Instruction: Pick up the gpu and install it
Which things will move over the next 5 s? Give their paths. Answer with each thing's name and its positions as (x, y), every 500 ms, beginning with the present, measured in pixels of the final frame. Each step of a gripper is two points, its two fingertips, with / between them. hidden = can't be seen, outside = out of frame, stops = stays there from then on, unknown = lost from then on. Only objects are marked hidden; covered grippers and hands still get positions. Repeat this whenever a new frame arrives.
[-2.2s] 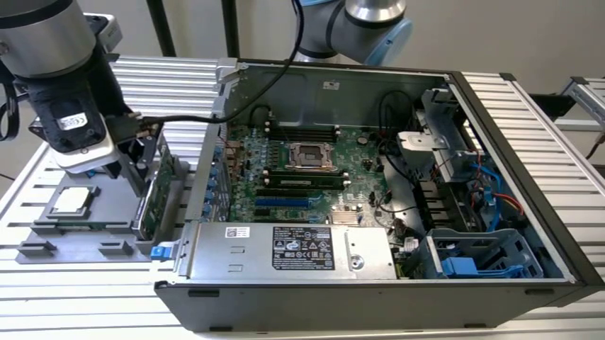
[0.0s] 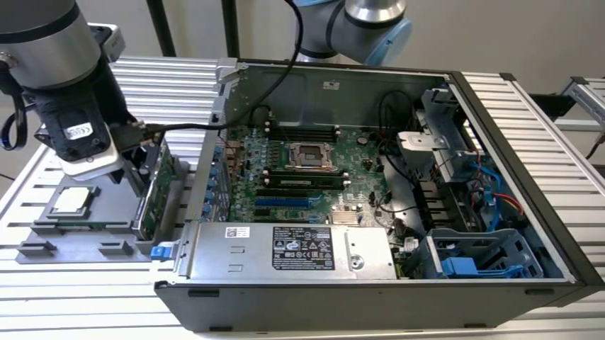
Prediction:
gripper: (164, 178)/(99, 175) (164, 179)/(100, 176) (165, 180)/(100, 177) (165, 181)/(101, 178) (166, 182)/(102, 179) (166, 184)/(103, 181) (167, 185)/(103, 182) (167, 186)/(104, 183) stops

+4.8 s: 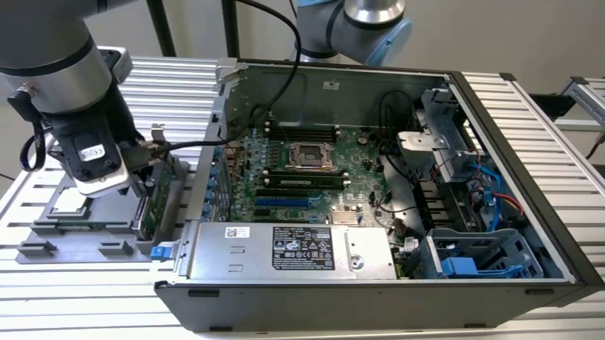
gripper: (168, 189)/(106, 187) (169, 191)/(108, 188) (170, 192)/(108, 190) (170, 194)/(109, 191) (171, 195)/(110, 193) (171, 196)/(111, 194) (172, 198)/(112, 195) (172, 199)/(113, 196) stops

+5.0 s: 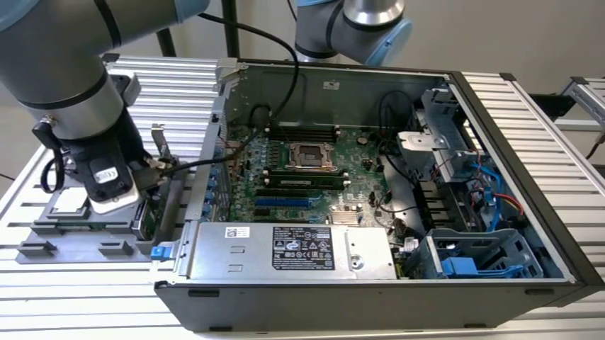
gripper: (174, 202)/(115, 200) (174, 203)/(116, 201) (174, 204)/(116, 202) (175, 205)/(116, 202) (175, 205)/(117, 202) (175, 205)/(117, 202) (175, 202)/(117, 200) (175, 201)/(118, 199) (175, 200)/(117, 199) (149, 204)/(149, 204) (149, 204)/(149, 204)

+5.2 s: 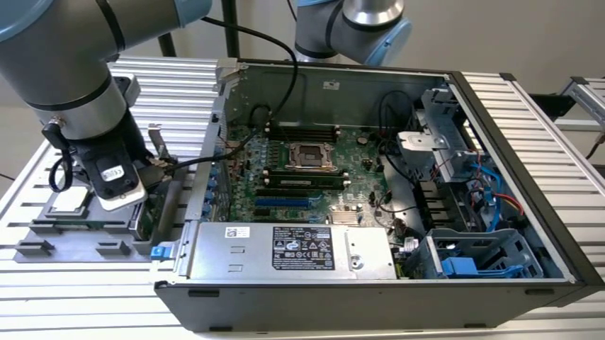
green graphics card: (153, 193) (153, 193) (152, 193) (151, 193) (151, 193) (151, 192) (150, 191) (148, 190) (147, 187) (145, 185) (144, 183)
gripper: (148, 204)/(148, 204) (148, 204)/(148, 204) (148, 204)/(148, 204) (147, 204)/(147, 204) (147, 204)/(147, 204) (147, 204)/(147, 204) (146, 202)/(146, 202) (145, 200)/(145, 200) (143, 197)/(143, 197) (142, 194)/(142, 194) (140, 192)/(140, 192)

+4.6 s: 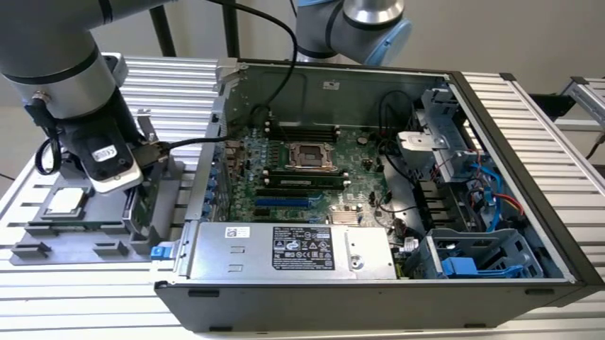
green graphics card: (145, 184) (144, 183) (143, 182) (143, 181) (143, 180) (142, 180) (141, 178) (140, 176) (138, 175) stops
gripper: (141, 193)/(141, 193) (140, 191)/(140, 191) (140, 191)/(140, 191) (140, 191)/(140, 191) (140, 190)/(140, 190) (138, 188)/(138, 188) (137, 185)/(137, 185) (136, 183)/(136, 183) (135, 181)/(135, 181) stops

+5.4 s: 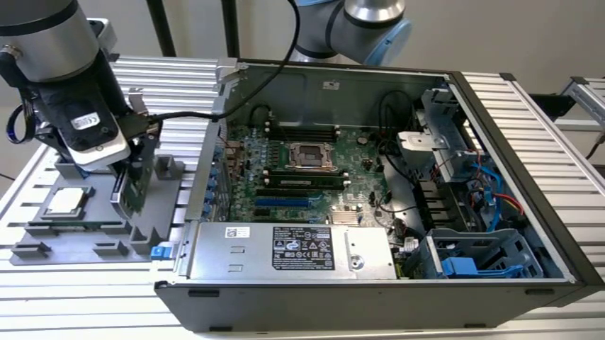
green graphics card: (135, 170) (134, 168) (133, 166) (131, 164) (130, 162) (129, 160) (128, 158) (126, 156) (126, 154) stops
gripper: (132, 176)/(132, 176) (131, 174)/(131, 174) (130, 172)/(130, 172) (128, 169)/(128, 169) (127, 167)/(127, 167) (126, 165)/(126, 165) (124, 162)/(124, 162) (123, 159)/(123, 159) (122, 156)/(122, 156) stops

